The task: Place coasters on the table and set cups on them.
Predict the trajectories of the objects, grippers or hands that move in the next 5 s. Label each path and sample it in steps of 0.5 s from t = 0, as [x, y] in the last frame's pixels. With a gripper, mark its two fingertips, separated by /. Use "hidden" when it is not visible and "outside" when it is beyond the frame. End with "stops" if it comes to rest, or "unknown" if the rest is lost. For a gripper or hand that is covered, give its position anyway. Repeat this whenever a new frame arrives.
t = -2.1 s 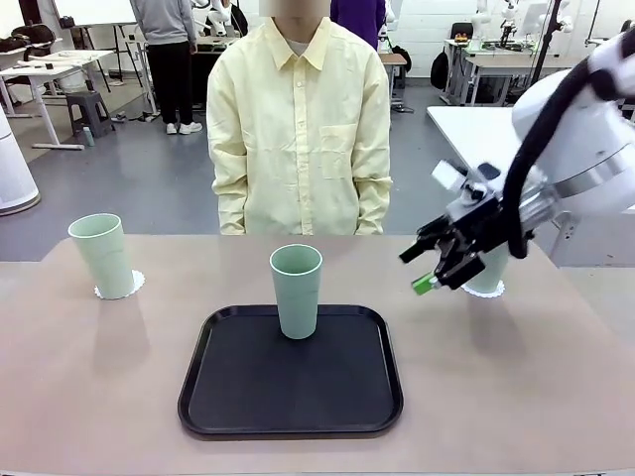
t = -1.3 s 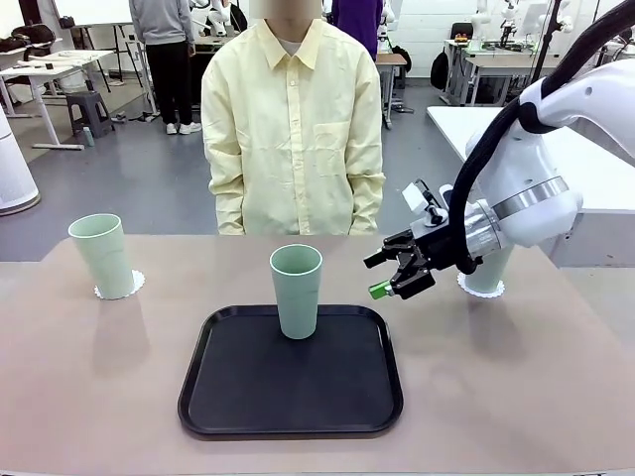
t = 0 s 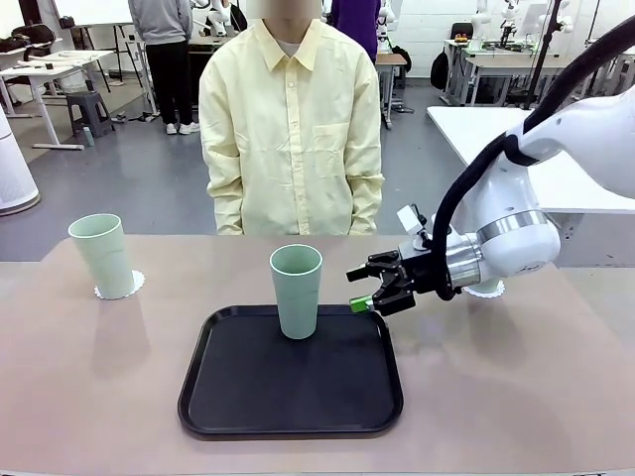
light green cup: [297, 291] [297, 291] [297, 291] [297, 291] [294, 291] [293, 291] [290, 288] [286, 285] [286, 287] [287, 292] [283, 284]
robot's right gripper: [348, 279]/[351, 305] [336, 289]/[340, 315] [320, 297]/[325, 326] [313, 299]/[317, 328] [305, 303]/[310, 332] [302, 299]/[306, 328] [301, 287]/[303, 316] [293, 290]/[295, 319] [292, 292]/[294, 321] [284, 297]/[287, 325] [273, 306]/[274, 313]

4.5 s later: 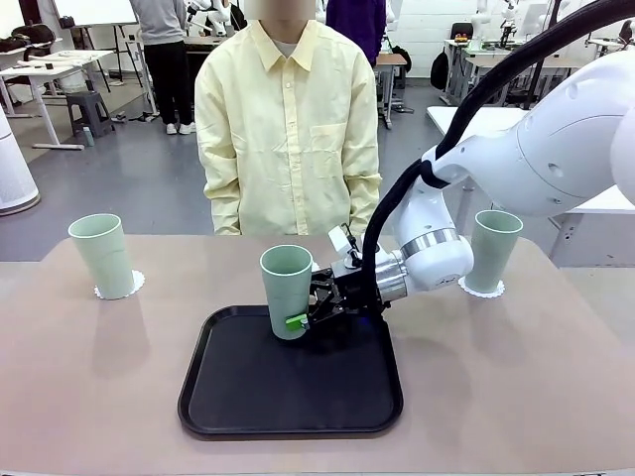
light green cup: [287, 292] [283, 284] [280, 276] [271, 253] [257, 220] [283, 182] [295, 183] [300, 189] [308, 198] [312, 208] [306, 222]
robot's right gripper: [284, 297]/[287, 325] [273, 306]/[274, 313] [273, 294]/[276, 317] [249, 229]/[245, 250] [250, 223]/[242, 242] [280, 195]/[275, 212] [287, 195]/[292, 207] [292, 206]/[304, 216] [290, 210]/[305, 222] [295, 216]/[311, 234] [291, 231]/[304, 250]

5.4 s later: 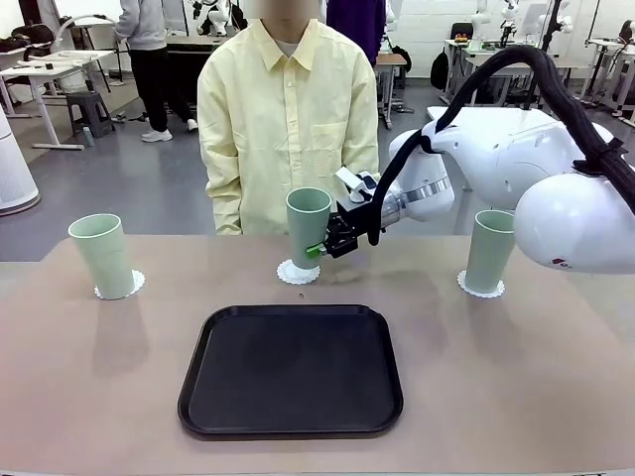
light green cup: [308, 227] [304, 233] [301, 237] [300, 237] [298, 237] [300, 238] stops
robot's right gripper: [293, 235]/[306, 253] [290, 241]/[303, 258] [287, 245]/[300, 261] [287, 247]/[297, 261] [286, 243]/[298, 260] [288, 243]/[303, 261] [297, 240]/[312, 257] [303, 237]/[315, 254] [308, 223]/[318, 240] [318, 210]/[327, 228] [357, 173]/[361, 191]

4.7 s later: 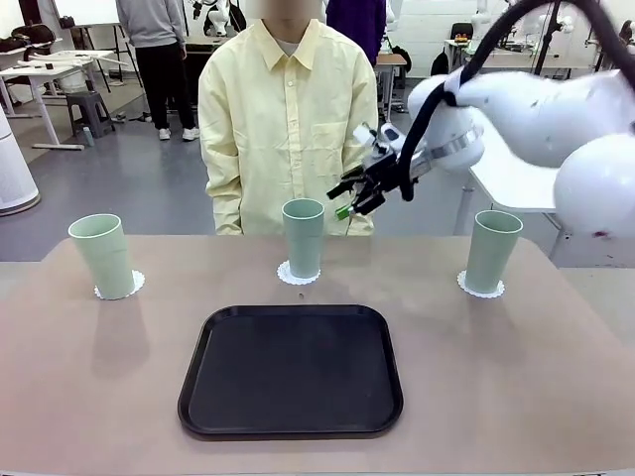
robot's right gripper: [328, 198]/[336, 217] [381, 171]/[378, 188] [408, 194]/[390, 210] [408, 192]/[389, 207] [408, 191]/[390, 207] [524, 212]/[492, 219] [577, 214]/[552, 202] [595, 191]/[621, 157] [624, 253]/outside stops

